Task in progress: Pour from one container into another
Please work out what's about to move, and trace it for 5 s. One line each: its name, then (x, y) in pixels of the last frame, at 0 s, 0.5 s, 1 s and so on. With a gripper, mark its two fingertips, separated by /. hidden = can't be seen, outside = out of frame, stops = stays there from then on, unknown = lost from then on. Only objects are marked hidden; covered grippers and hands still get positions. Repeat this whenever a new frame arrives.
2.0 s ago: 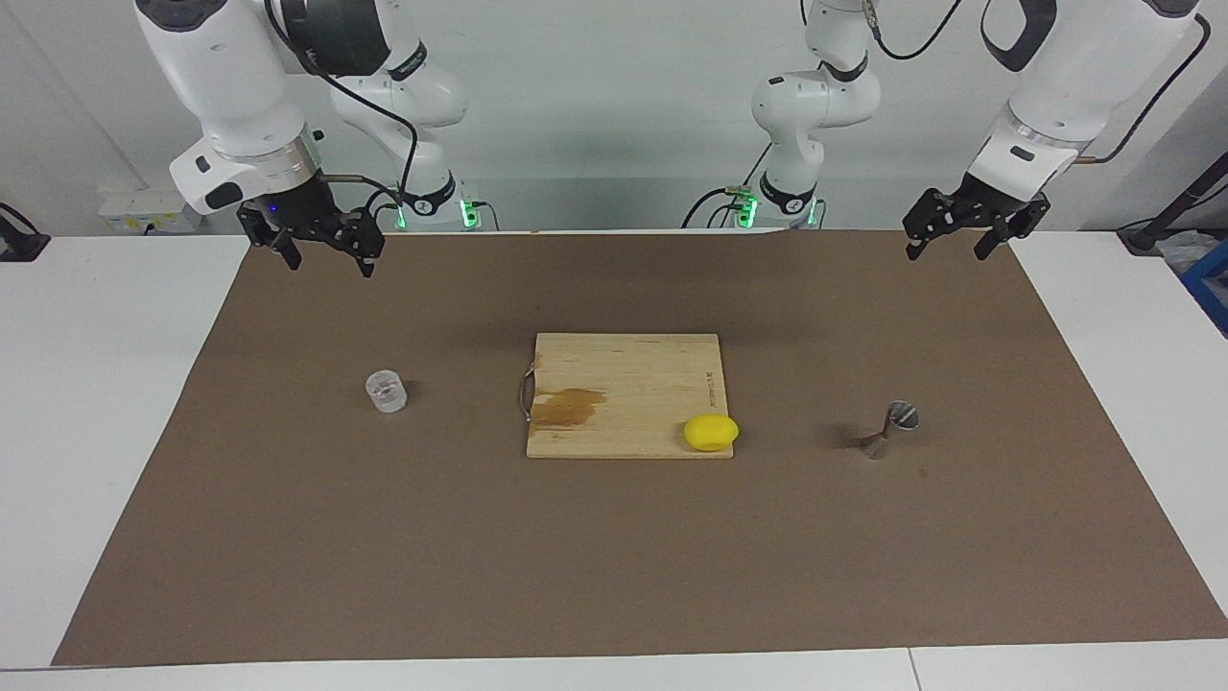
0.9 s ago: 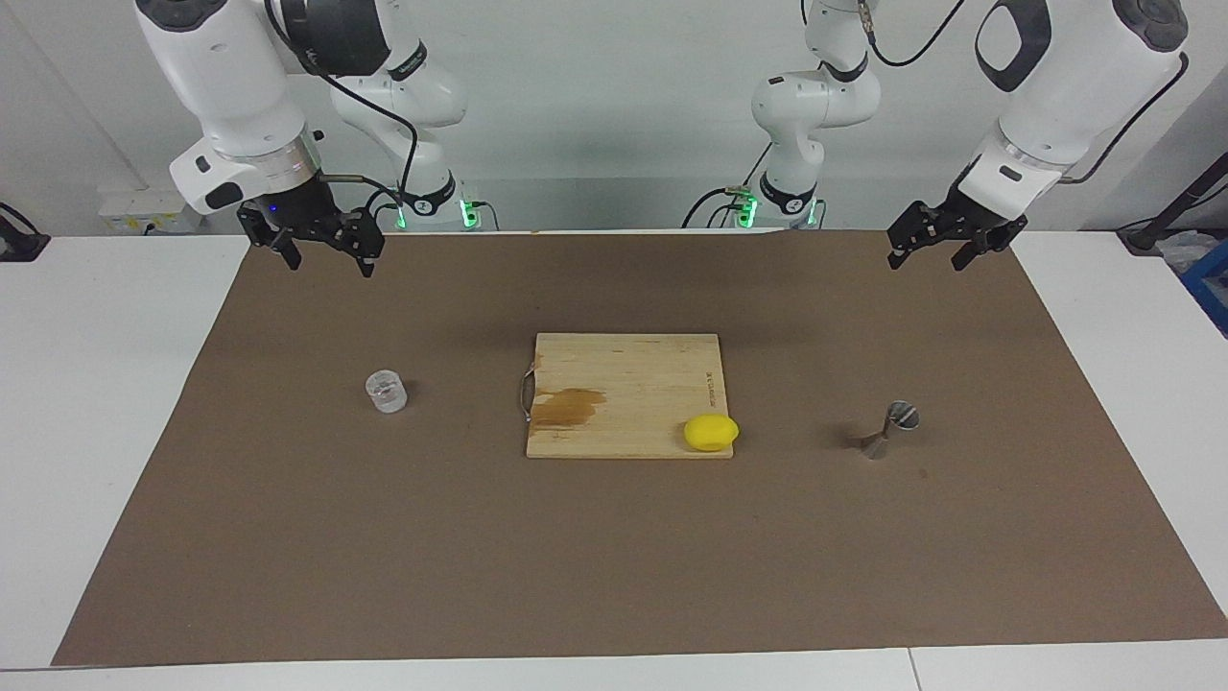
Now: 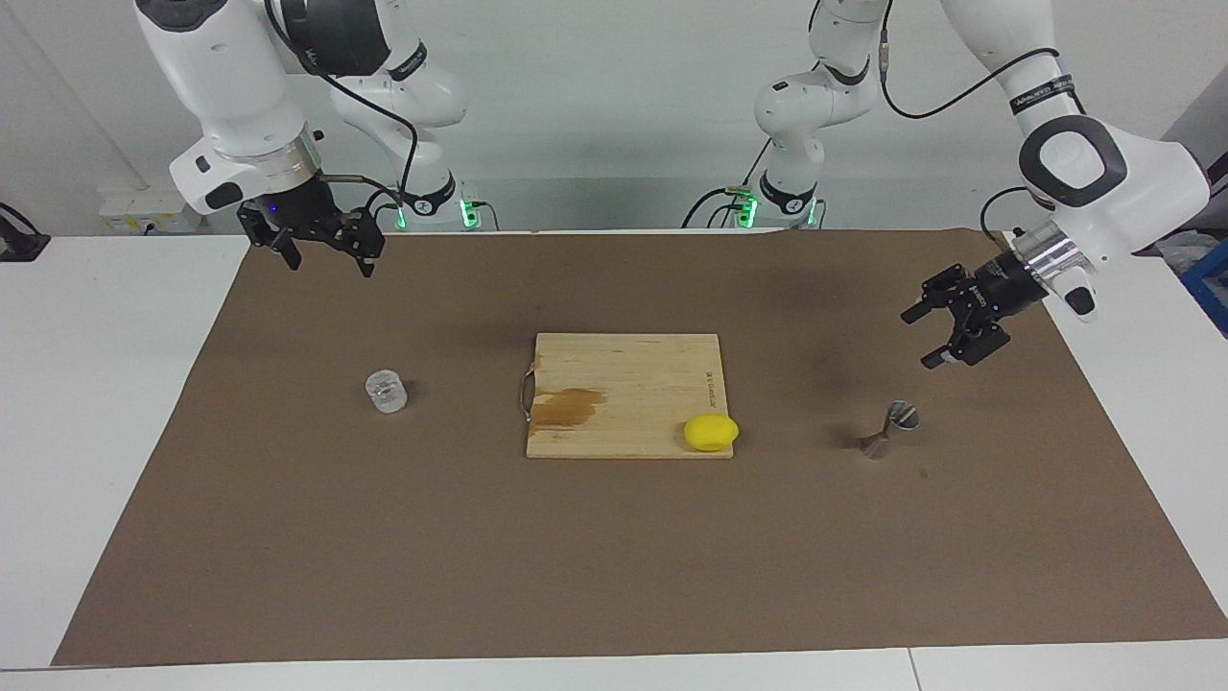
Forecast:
metal jigger: (888, 432) (888, 432) (888, 432) (888, 432) (888, 432) (888, 432) (888, 432) (887, 432) (843, 430) (703, 417) (613, 392)
robot's left gripper: (926, 361)/(907, 321) (938, 403)/(898, 357) (932, 430)/(890, 385) (924, 434)/(885, 392) (917, 435)/(884, 400) (914, 437)/(886, 408) (916, 438)/(889, 412) (911, 438)/(887, 414) (872, 435)/(849, 409) (725, 422)/(707, 394) (608, 394)/(593, 368)

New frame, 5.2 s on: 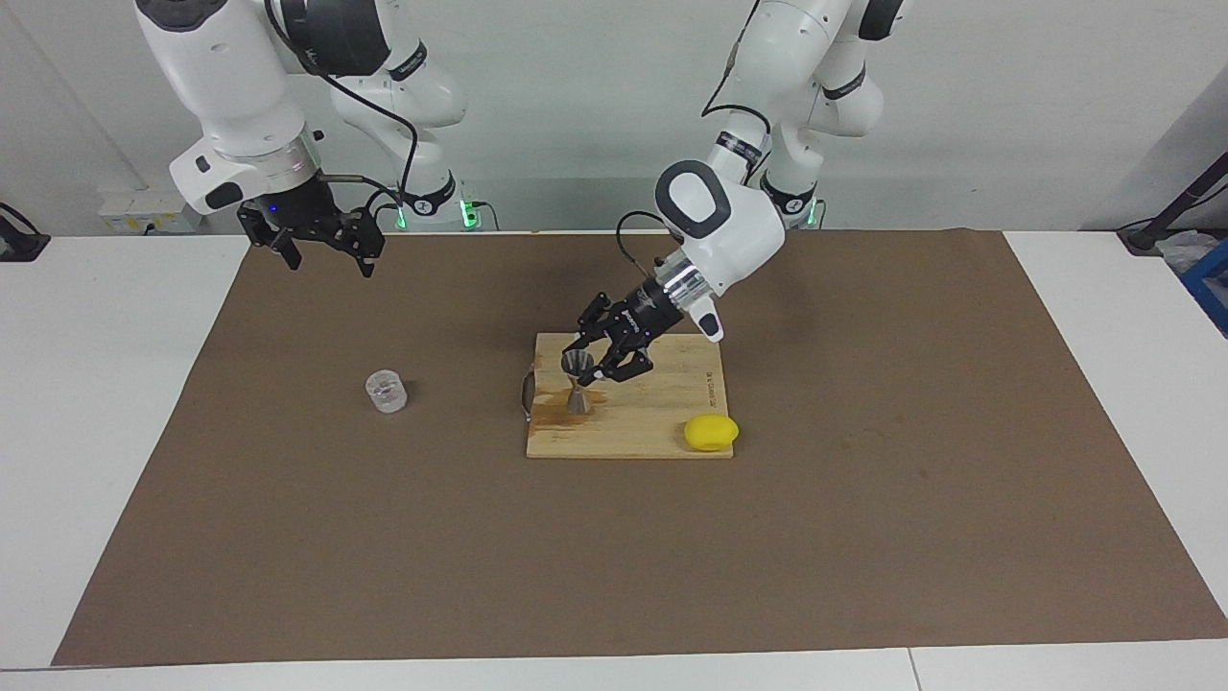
small clear cup: (386, 392) (386, 392) (386, 392) (386, 392) (386, 392) (386, 392) (386, 392) (386, 392) (386, 392) (388, 389) (421, 377)
robot's left gripper: (582, 384)/(568, 360) (568, 382)/(555, 358) (562, 383)/(550, 360) (558, 383)/(546, 360) (559, 384)/(546, 361) (571, 393)/(549, 352) (569, 392)/(546, 349) (574, 380)/(550, 337) (670, 405)/(639, 369) (821, 439)/(780, 405) (873, 419)/(879, 385)
robot's right gripper: (300, 264)/(367, 271) (300, 263)/(367, 271) (302, 257)/(349, 282) (310, 280)/(317, 322) (325, 313)/(319, 362) (346, 341)/(337, 389) (359, 361)/(352, 407) (378, 368)/(371, 413) (392, 374)/(386, 417) (396, 384)/(392, 409) (425, 374)/(424, 398)

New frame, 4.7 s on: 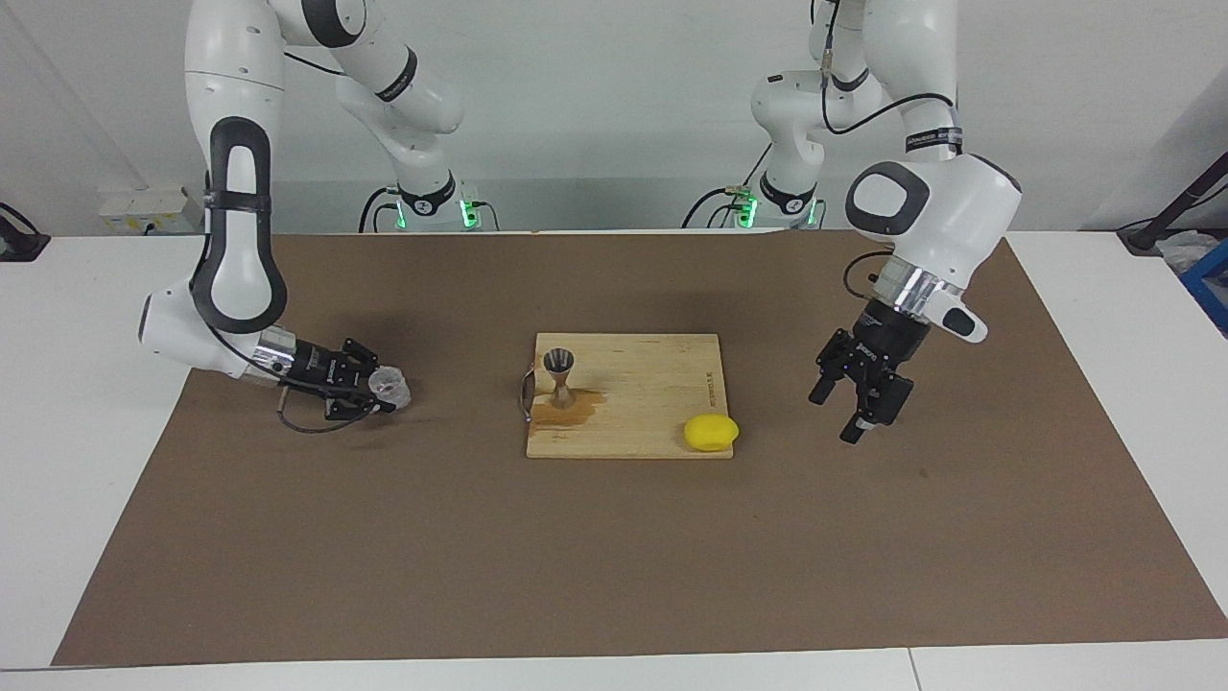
small clear cup: (390, 388) (436, 373) (485, 378) (515, 372) (530, 365) stops
robot's left gripper: (849, 438)/(818, 404) (870, 405)/(895, 376) (885, 347)/(941, 339) (906, 274)/(966, 269) (908, 253)/(970, 249) (908, 250)/(969, 248) (908, 248)/(970, 247) (904, 247)/(967, 247) stops
robot's right gripper: (398, 384)/(395, 408) (445, 371)/(444, 396) (487, 376)/(485, 402) (512, 370)/(511, 396) (522, 366)/(524, 391) stops

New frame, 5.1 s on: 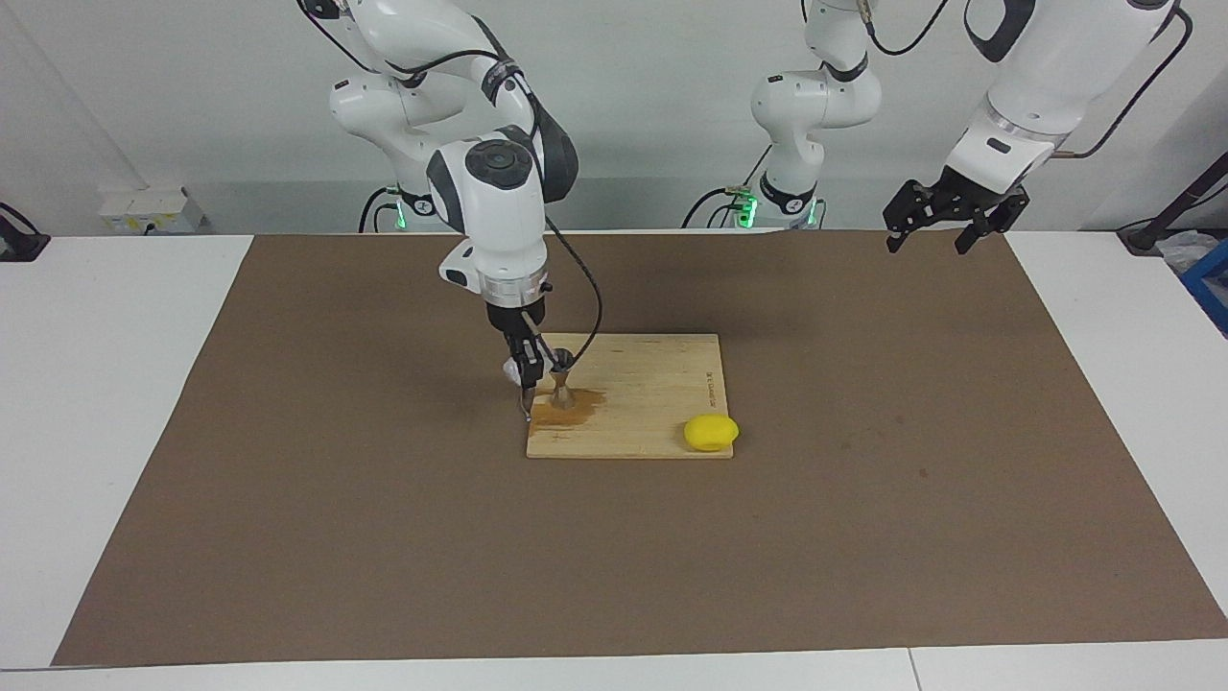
small clear cup: (528, 361) (528, 363) (524, 364) (483, 374) (431, 380) (403, 386) (394, 391) stops
robot's right gripper: (519, 363)/(528, 386) (518, 363)/(524, 387) (515, 365)/(514, 391) (483, 372)/(480, 399) (438, 377)/(434, 403) (412, 382)/(409, 406) (401, 389)/(398, 413) (391, 376)/(383, 420) (347, 361)/(342, 404) (348, 341)/(377, 367) (386, 330)/(437, 343)

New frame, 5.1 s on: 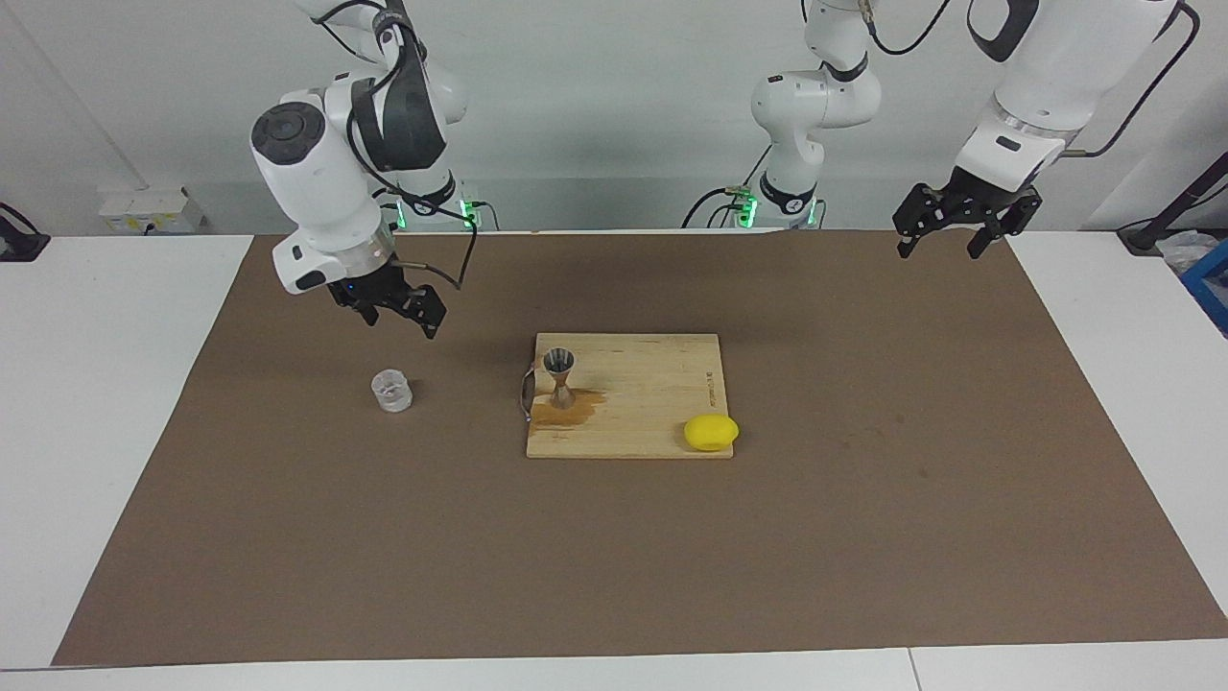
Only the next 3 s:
robot's right gripper: (378, 323)/(432, 335) (325, 277)/(388, 290) (310, 245)/(377, 257) stops

